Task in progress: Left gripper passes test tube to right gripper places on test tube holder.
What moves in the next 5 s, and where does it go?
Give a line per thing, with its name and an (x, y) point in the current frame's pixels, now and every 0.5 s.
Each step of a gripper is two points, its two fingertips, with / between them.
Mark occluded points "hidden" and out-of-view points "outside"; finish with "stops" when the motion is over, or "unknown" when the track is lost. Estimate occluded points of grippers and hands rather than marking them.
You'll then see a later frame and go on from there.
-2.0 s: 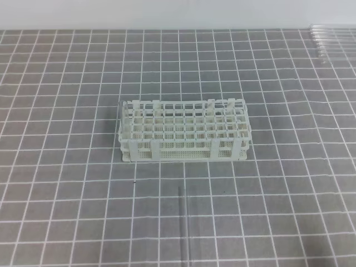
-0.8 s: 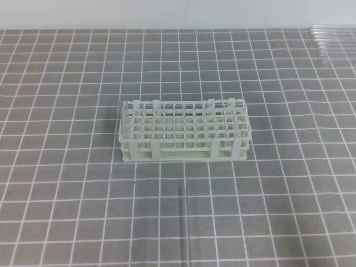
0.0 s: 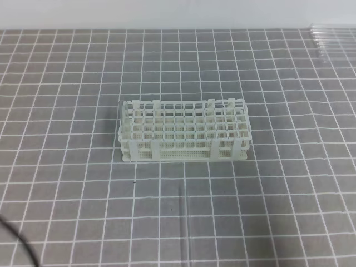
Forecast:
clear glass test tube: (185, 228) (185, 228) (185, 228) (185, 228) (185, 228) (185, 228) (185, 228) (185, 228) (184, 227) (185, 219) hidden
left gripper: outside (54, 188)/(54, 180) (157, 209)/(158, 200) (205, 226)/(212, 219) (189, 241)/(209, 240) (180, 245)/(211, 252) (171, 251)/(208, 261) (170, 253)/(202, 264) (175, 254)/(191, 259) (178, 248)/(191, 253) (185, 218)/(195, 220)

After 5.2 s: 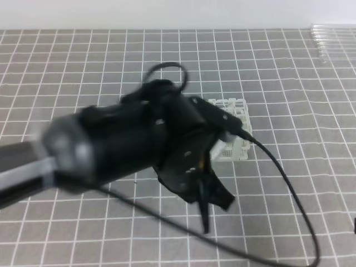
clear glass test tube: hidden hidden (155, 137) (161, 137) (172, 137) (177, 136) (180, 135) (188, 138) (193, 142) (192, 144) (191, 145)
left gripper: (188, 199)/(197, 199) (172, 187)/(181, 188) (156, 174)/(165, 177) (155, 168)/(166, 174) (165, 166)/(177, 175) (171, 164)/(183, 175) (177, 163)/(186, 174) (184, 166)/(194, 178) (188, 169)/(197, 181) stops
right gripper: (355, 230)/(355, 221) (309, 202)/(310, 193) (263, 174)/(266, 165) (249, 161)/(253, 150) (255, 157)/(262, 145) (223, 140)/(241, 124) (182, 120)/(214, 99) (162, 110)/(199, 88) (165, 107)/(192, 90) (167, 106)/(184, 95) (167, 107)/(180, 99)

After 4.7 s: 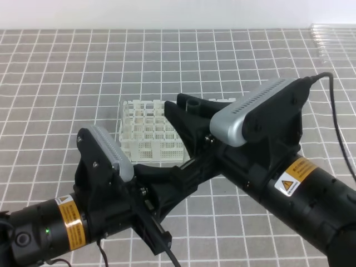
clear glass test tube: (191, 145) (191, 145) (230, 136) (234, 146) (230, 152) (226, 149) (225, 132) (180, 110) (142, 94) (137, 98) (136, 100)
left gripper: (187, 169)/(196, 181) (186, 167)/(196, 181) (167, 161)/(181, 178) (81, 239)/(90, 254) (75, 243)/(82, 256) (71, 246)/(78, 258) (71, 246)/(78, 258) (67, 242)/(74, 254) (65, 240)/(72, 251) stops
right gripper: (167, 106)/(180, 98) (167, 107)/(180, 99) (205, 92)/(219, 84) (210, 103)/(224, 94) (204, 111)/(217, 102) (200, 108)/(213, 100) (199, 91)/(212, 83) (160, 70)/(171, 64) (127, 56)/(137, 51) (121, 62)/(131, 57) (119, 65)/(129, 60)

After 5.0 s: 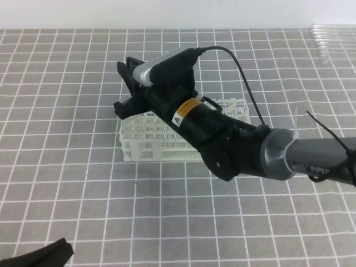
clear glass test tube: (136, 100) (136, 101) (136, 104) (135, 107) (135, 110) (134, 121) (132, 127) stops
right gripper: (119, 65)/(129, 60) (119, 67)/(128, 61) (118, 70)/(128, 65) (118, 75)/(127, 70) (116, 85)/(133, 76) (110, 81)/(137, 66) (135, 49)/(151, 40) (252, 107)/(260, 96) (308, 207)/(314, 196) outside outside

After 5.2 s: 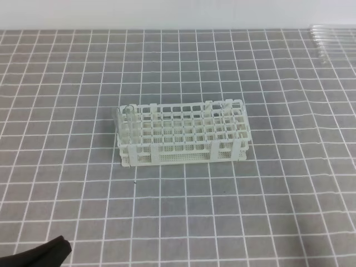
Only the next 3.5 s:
left gripper: (62, 237)/(70, 248) (60, 235)/(68, 246) (59, 234)/(67, 245) (33, 219)/(42, 228) outside outside outside outside

